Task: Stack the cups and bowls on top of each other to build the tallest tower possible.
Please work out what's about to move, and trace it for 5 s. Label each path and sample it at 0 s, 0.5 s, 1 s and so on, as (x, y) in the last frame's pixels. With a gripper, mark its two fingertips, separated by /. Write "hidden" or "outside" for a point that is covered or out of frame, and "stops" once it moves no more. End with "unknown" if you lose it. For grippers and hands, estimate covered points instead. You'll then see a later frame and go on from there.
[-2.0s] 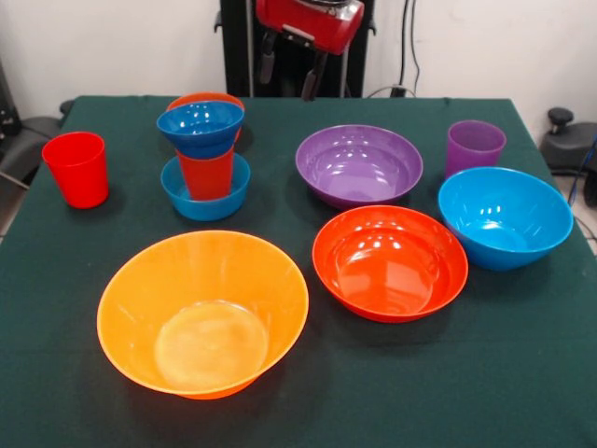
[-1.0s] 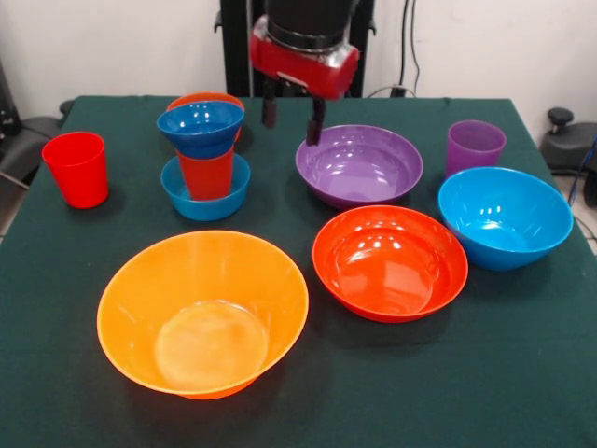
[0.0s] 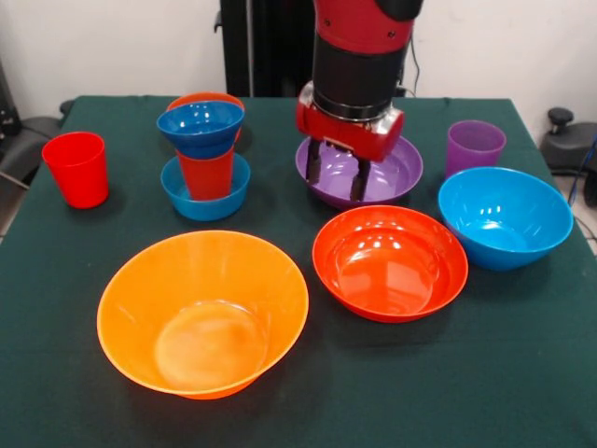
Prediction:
red-orange shallow bowl: (390, 264) (390, 264) (390, 264) (390, 264) (390, 264) (395, 269) (416, 287) (446, 305) (454, 309) stops
gripper: (356, 200)/(324, 187) (381, 254)/(346, 238) (426, 288)/(390, 270) (432, 296)/(398, 278) (426, 294)/(394, 275) (450, 297)/(417, 278) (479, 298)/(445, 280) (503, 297)/(469, 279) (514, 304)/(479, 286) (521, 308)/(485, 290) (527, 295)/(490, 276)

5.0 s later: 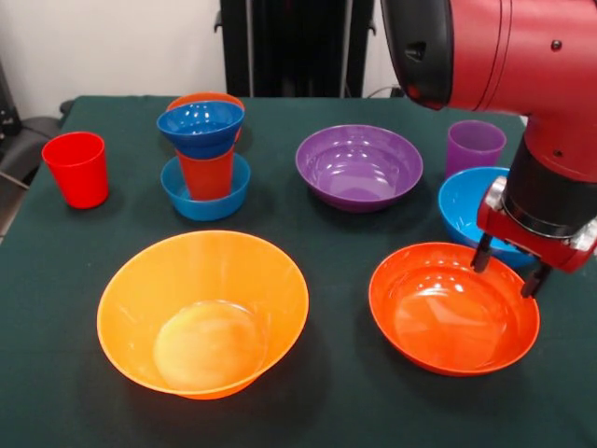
red-orange shallow bowl: (454, 309) (454, 309) (454, 309) (450, 306) (447, 306) (442, 303) (429, 297) (416, 276) (374, 228) (326, 140) (266, 45)
gripper: (527, 296)/(490, 277) (544, 313)/(503, 293) (552, 336)/(510, 317) (537, 346)/(497, 327) (530, 347)/(492, 327) (521, 348)/(485, 329) (499, 336)/(497, 335) (497, 311)/(497, 311) (441, 253)/(441, 253) (380, 155)/(380, 155) (333, 60)/(333, 60)

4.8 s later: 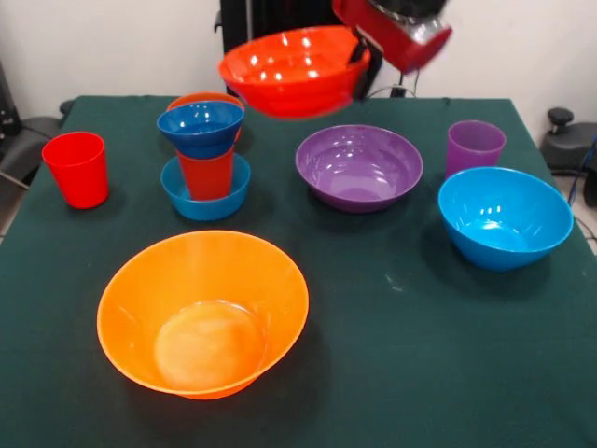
red-orange shallow bowl: (295, 72) (224, 6) (157, 2) (158, 25) (186, 44) (194, 55) (180, 55) (169, 56) (171, 62) (176, 65) (177, 65)
gripper: (351, 90)/(351, 90) (274, 18)/(274, 18) (190, 9)/(190, 9) (196, 45)/(196, 45) (233, 63)/(233, 63) (246, 71)/(246, 71) (233, 71)/(233, 71) (223, 76)/(223, 76) (229, 84)/(229, 84) stops

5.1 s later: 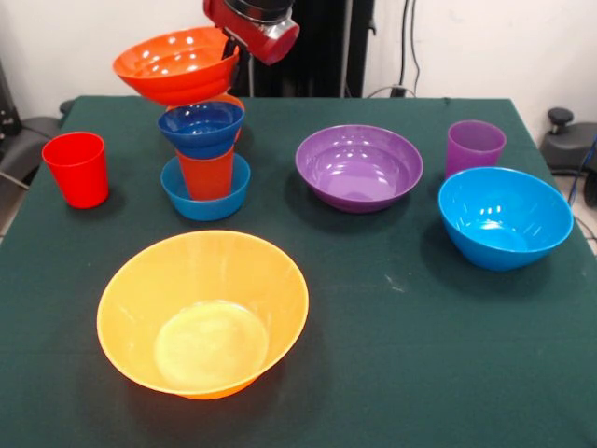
red-orange shallow bowl: (177, 65) (182, 82) (184, 85) (184, 85) (184, 85) (183, 86) (181, 89) (177, 91) (177, 94) stops
small dark blue bowl: (201, 129) (201, 129) (201, 129) (201, 129) (201, 129) (200, 130) (198, 134) (197, 136) (199, 142) (200, 145) (201, 147)
gripper: (234, 87)/(234, 87) (238, 104)/(238, 104) (239, 109)/(239, 109) (239, 109)/(239, 109) (239, 109)/(239, 109) (238, 109)/(238, 109) (235, 112)/(235, 112) (231, 116)/(231, 116) (234, 120)/(234, 120) stops

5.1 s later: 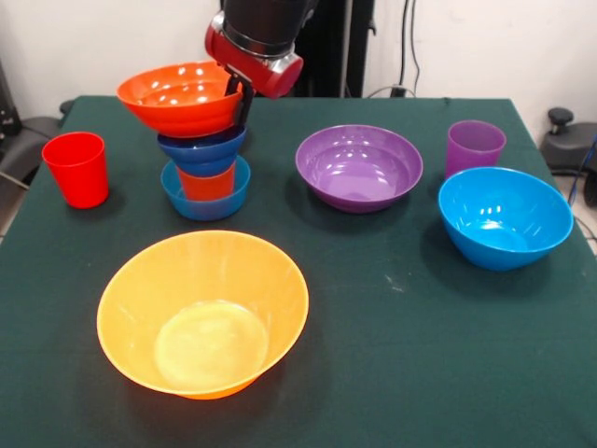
red-orange shallow bowl: (180, 99) (181, 99) (183, 100) (185, 100) (184, 100) (191, 101) stops
gripper: (238, 124)/(238, 124) (239, 123)/(239, 123) (240, 122)/(240, 122) (240, 121)/(240, 121) (244, 121)/(244, 121) (251, 122)/(251, 122) stops

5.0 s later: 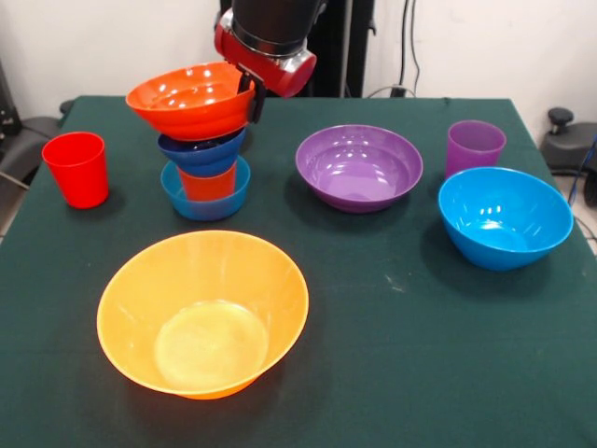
red-orange shallow bowl: (191, 101) (187, 103) (176, 105) (176, 105) (176, 105) (177, 106) (178, 107) (179, 107) (182, 105) (184, 102) (187, 101)
gripper: (251, 121)/(251, 121) (247, 122)/(247, 122) (235, 128)/(235, 128) (237, 129)/(237, 129) (236, 131)/(236, 131) (238, 132)/(238, 132) (239, 131)/(239, 131) (240, 128)/(240, 128) (243, 123)/(243, 123) (247, 120)/(247, 120) (248, 118)/(248, 118)

